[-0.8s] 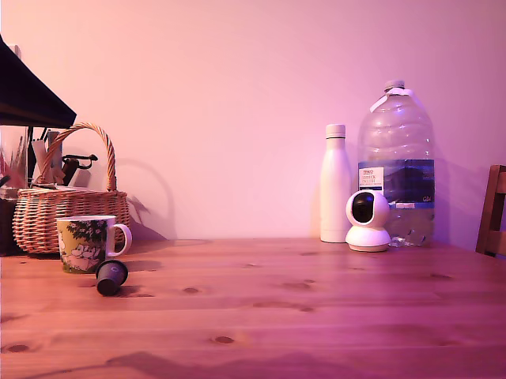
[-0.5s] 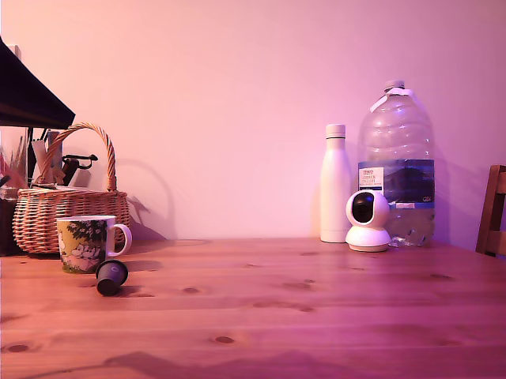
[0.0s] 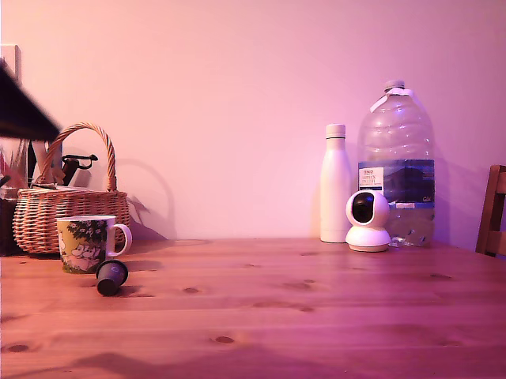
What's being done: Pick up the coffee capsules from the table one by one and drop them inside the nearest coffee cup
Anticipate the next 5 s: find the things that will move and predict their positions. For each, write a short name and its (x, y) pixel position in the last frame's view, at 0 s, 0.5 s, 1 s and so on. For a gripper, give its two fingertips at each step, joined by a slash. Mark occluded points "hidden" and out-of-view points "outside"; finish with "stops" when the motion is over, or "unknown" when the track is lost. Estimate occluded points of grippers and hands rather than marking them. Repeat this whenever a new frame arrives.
gripper: (51, 132)/(52, 130) outside outside/(3, 145) outside/(25, 163) outside/(53, 176) (20, 221)/(78, 211) (34, 260)/(92, 253) (71, 270)/(126, 261) (83, 283)/(139, 270) (90, 285)/(139, 273) (108, 285)/(124, 281)

